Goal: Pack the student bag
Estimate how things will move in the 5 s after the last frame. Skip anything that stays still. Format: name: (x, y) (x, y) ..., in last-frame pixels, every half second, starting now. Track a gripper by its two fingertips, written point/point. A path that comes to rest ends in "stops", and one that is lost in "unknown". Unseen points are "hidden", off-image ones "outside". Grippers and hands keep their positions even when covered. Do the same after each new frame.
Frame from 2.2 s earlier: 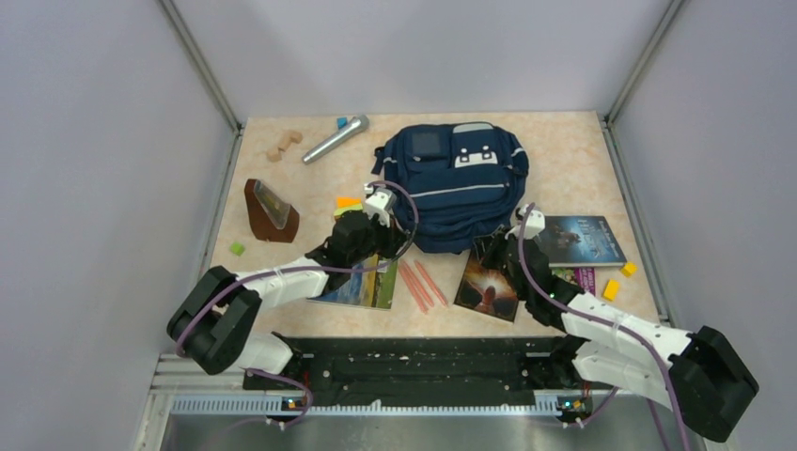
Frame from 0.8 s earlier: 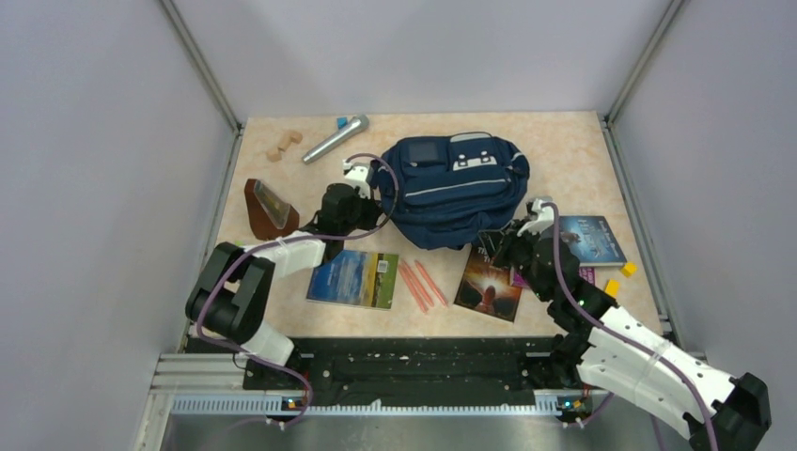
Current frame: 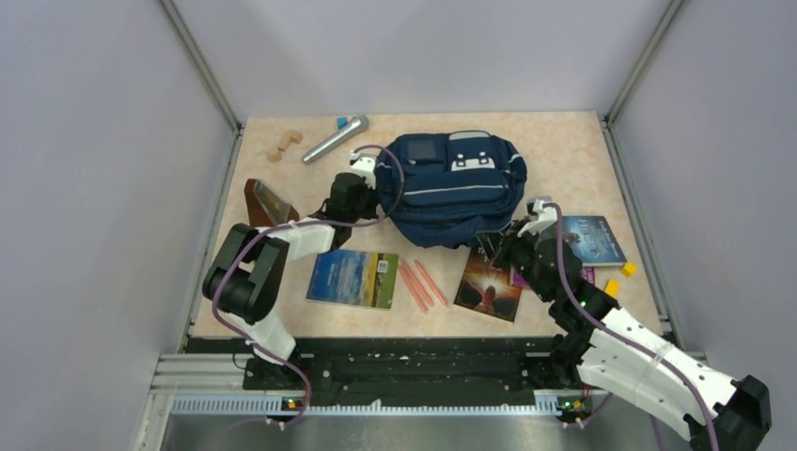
navy blue backpack: (452, 188) (442, 201) (442, 201) (442, 201) (442, 201) (442, 201) (442, 202) (451, 202) stops
robot's left gripper: (375, 200)/(375, 200) (367, 202)/(367, 202) (372, 203)/(372, 203) (373, 204)/(373, 204) (373, 204)/(373, 204) (374, 204)/(374, 204) (370, 206)/(370, 206) (374, 200)/(374, 200) (362, 187)/(390, 194) (426, 236)/(442, 259) (428, 240)/(442, 264)
robot's right gripper: (479, 231)/(479, 231) (479, 221)/(479, 221) (466, 254)/(488, 257) (453, 258)/(475, 264) (462, 257)/(484, 267) (456, 259)/(477, 268) (472, 257)/(472, 257) (487, 249)/(487, 249) stops

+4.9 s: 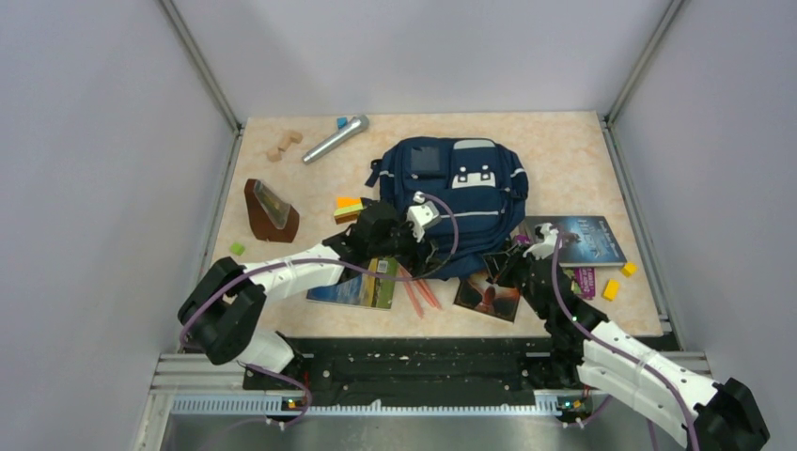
robot's left gripper: (428, 240)/(442, 264) (431, 242)/(438, 252) (427, 234)/(439, 252) (429, 236)/(438, 249) (435, 240)/(438, 245) (436, 239)/(436, 239) (433, 215)/(433, 215) (424, 199)/(424, 199) (432, 197)/(432, 197) stops
robot's right gripper: (486, 254)/(486, 254) (486, 254)/(486, 254) (486, 253)/(486, 253) (486, 253)/(486, 253) (486, 253)/(486, 253) (485, 254)/(485, 254) (486, 259)/(486, 259) (513, 228)/(537, 239) (559, 231)/(574, 254) (556, 252)/(562, 275) (557, 250)/(559, 271)

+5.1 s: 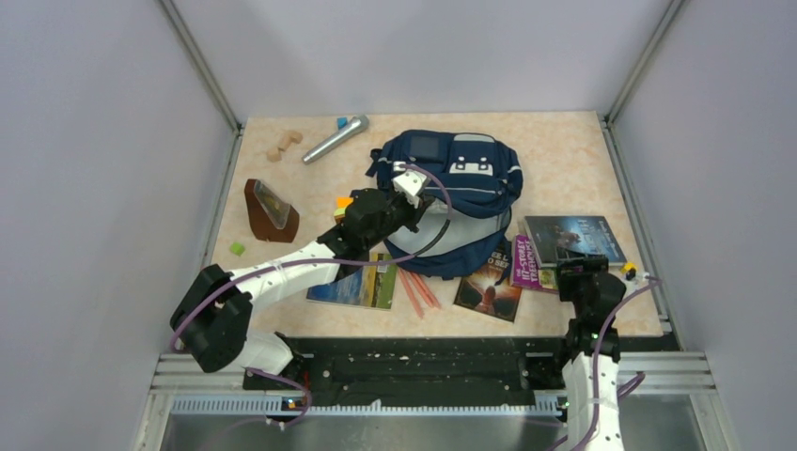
navy blue backpack: (446, 202) (446, 202) (446, 202) (446, 202) (446, 202) (445, 201) (442, 199) (441, 194) (445, 182) stops
dark blue Wuthering Heights book: (577, 240) (577, 238) (577, 234) (568, 227) (560, 218) (552, 205) (532, 207) (511, 214) (489, 230) (481, 240) (478, 243)
robot's left gripper: (432, 196)/(432, 196) (431, 195)/(431, 195) (432, 195)/(432, 195) (431, 195)/(431, 195) (431, 195)/(431, 195) (428, 194)/(428, 194) (419, 185)/(419, 185) (420, 182)/(420, 182) (437, 162)/(437, 162) (448, 156)/(448, 156) (451, 167)/(451, 167)
robot's right gripper: (557, 249)/(559, 269) (558, 245)/(558, 264) (558, 248)/(559, 257) (562, 248)/(562, 250) (560, 236)/(561, 238) (565, 210)/(566, 211) (548, 221)/(549, 222) (537, 232)/(537, 233) (521, 246)/(521, 247) (514, 254)/(515, 255) (500, 257)/(500, 259)

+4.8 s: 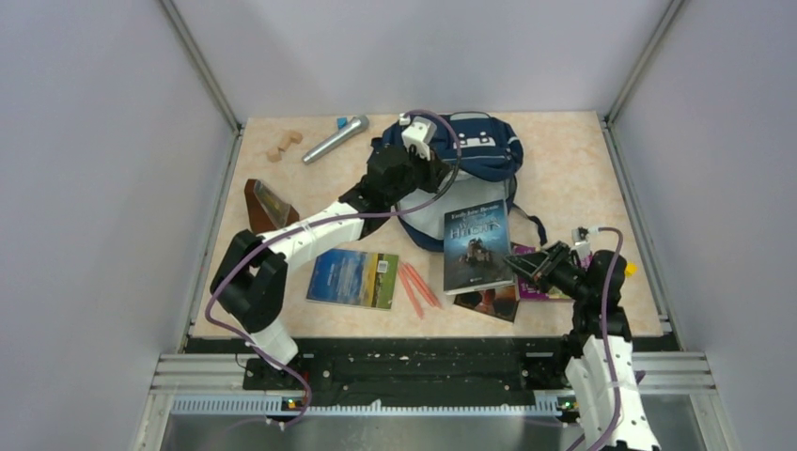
navy blue backpack: (450, 181) (451, 187) (453, 193) (453, 196) (453, 196) (453, 196) (453, 194) (453, 198) (452, 202) stops
dark blue Wuthering Heights book: (477, 247) (479, 234) (481, 222) hidden hidden hidden hidden (467, 181) (467, 184) (458, 186) (456, 186)
robot's left gripper: (451, 165)/(451, 165) (455, 179)/(455, 179) (470, 193)/(470, 193) (470, 194)/(470, 194) (469, 198)/(469, 198) (469, 201)/(469, 201) (468, 202)/(468, 202) (460, 196)/(460, 196) (455, 192)/(455, 192) (438, 191)/(438, 191) (436, 194)/(436, 194)
robot's right gripper: (505, 258)/(505, 259) (504, 243)/(505, 244) (506, 230)/(507, 231) (498, 223)/(498, 224) (486, 207)/(486, 209) (477, 195)/(477, 197) (468, 188)/(469, 189) (468, 180)/(480, 196) (476, 195)/(493, 212) (494, 217)/(518, 234) (545, 250)/(567, 278)

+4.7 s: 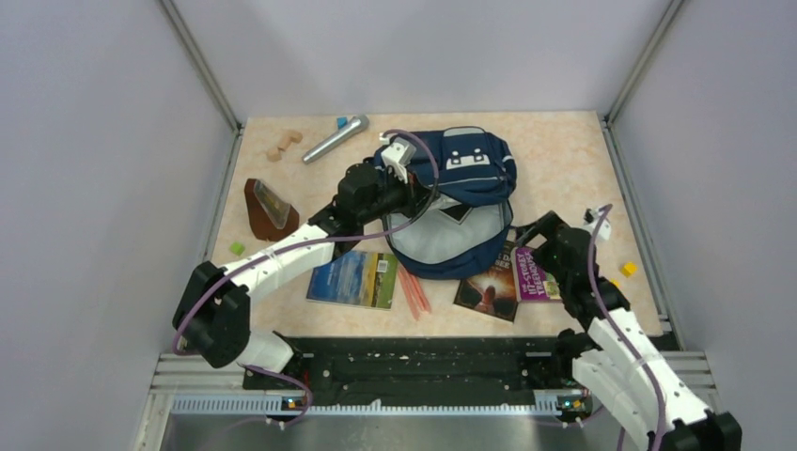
purple Treehouse book: (557, 274) (557, 274) (557, 274) (557, 269) (557, 262) (556, 258) (555, 258) (552, 257) (543, 252) (534, 248) (524, 244)
orange pencils: (413, 290) (410, 292) (407, 293) (407, 293) (407, 293) (407, 293) (407, 293) (407, 293) (405, 292) (403, 292) (397, 289)
robot's right gripper: (518, 229)/(544, 250) (549, 258)/(569, 288) (547, 272)/(562, 305) (535, 267)/(549, 298) (530, 254)/(544, 284) (541, 252)/(558, 281) (583, 243)/(599, 275) (576, 241)/(594, 271) (544, 238)/(567, 263) (557, 237)/(580, 262) (547, 240)/(560, 252)

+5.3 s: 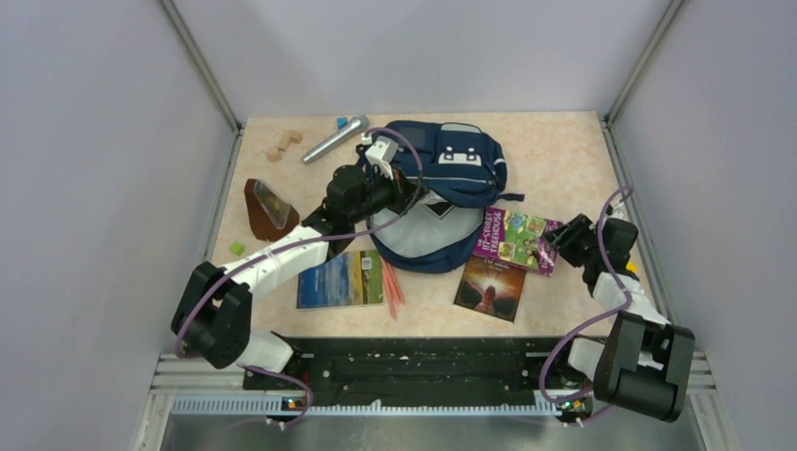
purple Treehouse book: (518, 242) (507, 238) (514, 229) (523, 212) (519, 219) (506, 230) (496, 231) (485, 229) (475, 215) (465, 200) (460, 196)
robot's left gripper: (428, 189)/(428, 189) (427, 190)/(427, 190) (427, 190)/(427, 190) (427, 181)/(427, 181) (436, 175)/(436, 175) (447, 163)/(447, 163) (453, 166)/(453, 166) (456, 179)/(456, 179) (455, 185)/(455, 185) stops
robot's right gripper: (543, 235)/(552, 243) (535, 239)/(536, 240) (544, 231)/(545, 231) (562, 211)/(563, 212) (551, 231)/(551, 231) (535, 250)/(535, 251) (520, 257)/(520, 257) (516, 245)/(516, 245) (501, 227)/(501, 228) (488, 206)/(488, 207) (479, 195)/(489, 208)

